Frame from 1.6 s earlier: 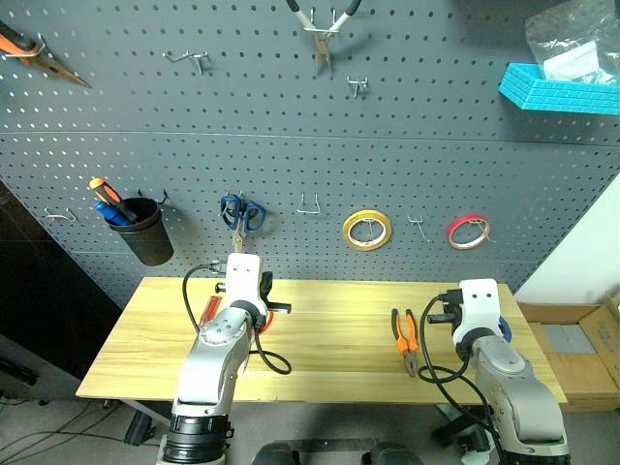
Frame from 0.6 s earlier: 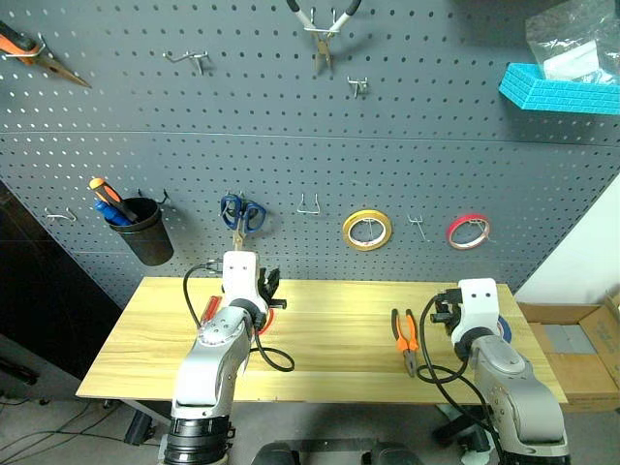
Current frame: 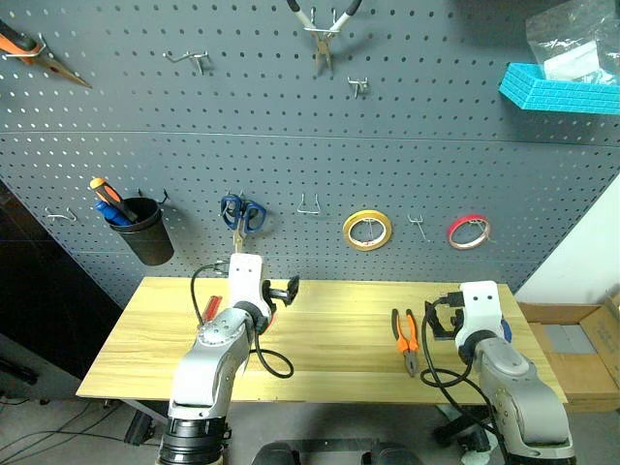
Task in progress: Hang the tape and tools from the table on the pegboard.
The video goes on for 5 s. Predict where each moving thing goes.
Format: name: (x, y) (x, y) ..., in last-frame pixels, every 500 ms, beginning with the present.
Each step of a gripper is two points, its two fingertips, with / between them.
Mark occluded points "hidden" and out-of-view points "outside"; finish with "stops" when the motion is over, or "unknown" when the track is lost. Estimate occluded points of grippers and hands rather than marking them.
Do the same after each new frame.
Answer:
blue tape roll: (486, 329) (486, 327) (486, 325) (487, 321) (493, 313) (494, 314) (489, 312) (477, 305) (465, 279) (450, 250) (433, 235)
orange and black pliers: (407, 342) (407, 341) (408, 340) (409, 336) (413, 330) (416, 330) (416, 330) (415, 330) (413, 332) (411, 337) (412, 340)
red scissors: (252, 336) (252, 336) (252, 335) (252, 331) (252, 323) (255, 321) (255, 321) (255, 321) (254, 324) (253, 330) (255, 331)
red-handled screwdriver: (201, 335) (201, 335) (201, 335) (202, 331) (201, 323) (204, 320) (204, 320) (204, 320) (204, 322) (205, 327) (207, 328)
left gripper: (241, 276)/(296, 277) (302, 283)/(344, 297) (363, 289)/(392, 317) (389, 295)/(413, 329) (392, 298)/(415, 333) (389, 294)/(412, 330) (388, 291)/(412, 327) (389, 279)/(414, 315) (356, 261)/(384, 289) (336, 256)/(367, 279) (344, 243)/(377, 264)
right gripper: (426, 303)/(481, 301) (438, 304)/(491, 301) (450, 304)/(500, 301) (451, 307)/(499, 305) (449, 314)/(495, 313) (451, 311)/(487, 312) (461, 312)/(473, 311) (454, 311)/(462, 309) (438, 292)/(446, 286) (420, 274)/(430, 264) (414, 263)/(432, 246)

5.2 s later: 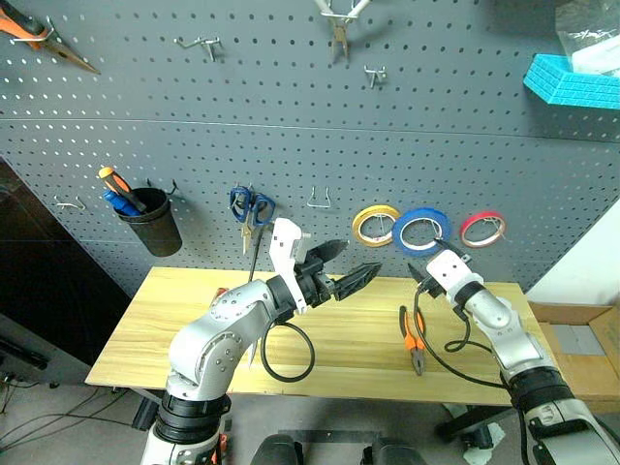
blue tape roll: (421, 232) (421, 228) (430, 222) (437, 217) (440, 217) (442, 217) (445, 217) (447, 219) (451, 223) (454, 227) (461, 230)
orange and black pliers: (414, 340) (409, 335) (414, 333) (418, 331) (420, 331) (424, 324) (427, 317) (381, 276) (361, 201) (347, 145) (351, 163)
red scissors: (257, 330) (253, 329) (257, 323) (260, 318) (262, 317) (262, 316) (262, 315) (264, 314) (267, 313) (269, 313) (277, 309)
red-handled screwdriver: (209, 327) (204, 327) (208, 320) (210, 314) (212, 312) (212, 311) (212, 310) (215, 309) (217, 306) (219, 304) (229, 298)
left gripper: (348, 242)/(382, 264) (320, 310)/(351, 333) (321, 306)/(353, 333) (323, 305)/(356, 334) (323, 306)/(356, 335) (315, 297)/(350, 324) (308, 288)/(344, 312) (284, 271)/(323, 291) (274, 233)/(316, 249) (264, 204)/(308, 219) (257, 208)/(300, 222)
right gripper: (408, 264)/(434, 238) (402, 328)/(448, 310) (403, 322)/(447, 312) (399, 317)/(441, 314) (409, 324)/(432, 323) (413, 322)/(433, 317) (417, 321)/(434, 312) (365, 282)/(389, 266) (346, 211)/(373, 196) (331, 156)/(360, 142) (338, 175)/(365, 165)

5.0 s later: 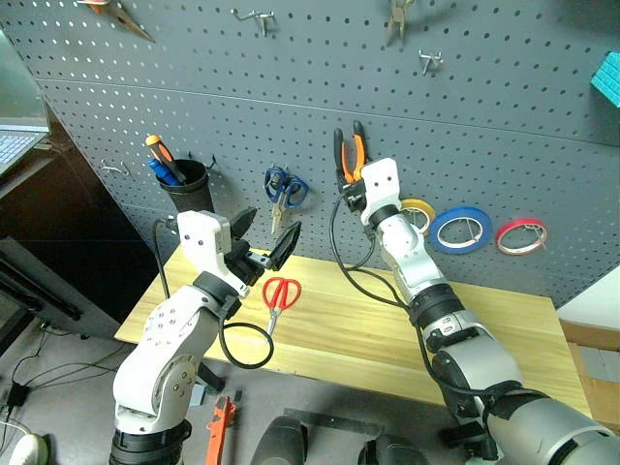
blue tape roll: (461, 230) (463, 230) (462, 228) (452, 220) (453, 214) (454, 211) (455, 210) (453, 209) (455, 213) (449, 223) (442, 229)
orange and black pliers: (351, 163) (355, 169) (355, 173) (342, 167) (340, 160) (339, 156) (339, 154) (336, 153) (340, 158) (339, 170) (336, 179)
red scissors: (277, 309) (278, 310) (277, 310) (270, 308) (267, 303) (265, 301) (265, 300) (261, 299) (251, 279) (242, 233) (251, 213)
red-handled screwdriver: (229, 298) (229, 299) (229, 299) (221, 300) (218, 296) (217, 294) (217, 294) (214, 294) (217, 296) (217, 303) (215, 310)
left gripper: (257, 208)/(300, 222) (261, 214)/(305, 227) (257, 242)/(303, 251) (240, 302)/(286, 305) (230, 324)/(272, 328) (242, 316)/(274, 319) (255, 309)/(269, 311) (253, 309)/(260, 310) (246, 293)/(253, 293) (241, 252)/(249, 252) (249, 236)/(257, 236)
right gripper: (338, 175)/(365, 165) (349, 204)/(384, 185) (354, 255)/(388, 223) (335, 324)/(350, 273) (328, 344)/(335, 292) (329, 345)/(337, 296) (328, 343)/(336, 296) (327, 340)/(335, 294) (336, 298)/(360, 257) (337, 263)/(369, 227) (336, 247)/(371, 216)

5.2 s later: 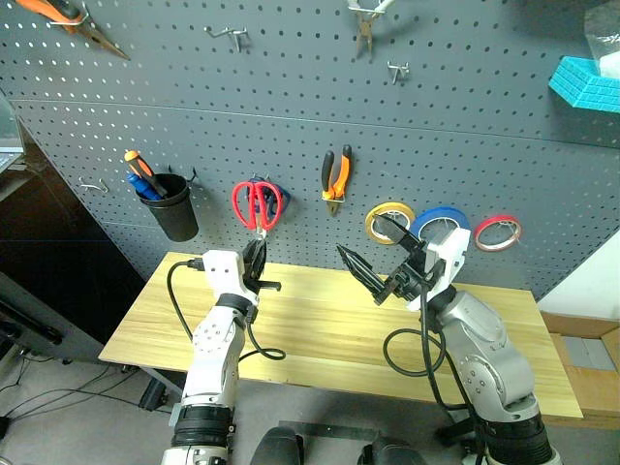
blue tape roll: (440, 230) (436, 228) (432, 224) (443, 216) (444, 205) (445, 200) (446, 200) (437, 211) (449, 227) stops
orange and black pliers: (335, 181) (331, 181) (326, 178) (332, 166) (326, 152) (323, 144) (323, 144) (324, 161) (343, 177) stops
red scissors: (260, 217) (254, 220) (257, 215) (253, 198) (244, 190) (237, 184) (235, 185) (245, 196) (268, 204) stops
red-handled screwdriver: (214, 312) (210, 313) (207, 312) (213, 303) (205, 297) (202, 294) (208, 294) (203, 261) (125, 123) (110, 94) (125, 121)
left gripper: (257, 240)/(264, 240) (247, 248)/(275, 249) (218, 287)/(258, 290) (173, 286)/(208, 289) (187, 282)/(220, 284) (198, 279)/(224, 281) (209, 280)/(220, 282) (206, 241)/(216, 242) (118, 99)/(130, 97) (100, 72)/(111, 70) (114, 100)/(124, 98)
right gripper: (337, 244)/(373, 215) (339, 243)/(376, 213) (323, 296)/(352, 254) (286, 303)/(304, 258) (285, 305)/(304, 260) (288, 305)/(308, 262) (299, 305)/(321, 262) (309, 273)/(339, 236) (302, 189)/(338, 165) (303, 178)/(340, 158) (307, 183)/(344, 164)

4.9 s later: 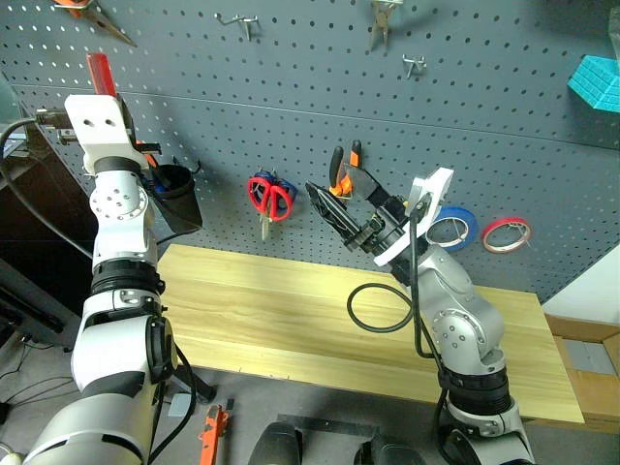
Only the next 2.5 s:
red-handled screwdriver: (121, 116) (135, 132) (149, 149) (159, 160) (169, 174) (178, 183)
left gripper: (109, 95)/(120, 93) (125, 113)/(135, 111) (141, 130)/(151, 129) (146, 137)/(162, 135) (146, 138)/(178, 135) (147, 141)/(210, 138)
right gripper: (306, 182)/(344, 163) (308, 185)/(346, 166) (309, 189)/(348, 168) (310, 194)/(349, 171) (311, 204)/(348, 176) (321, 215)/(362, 181)

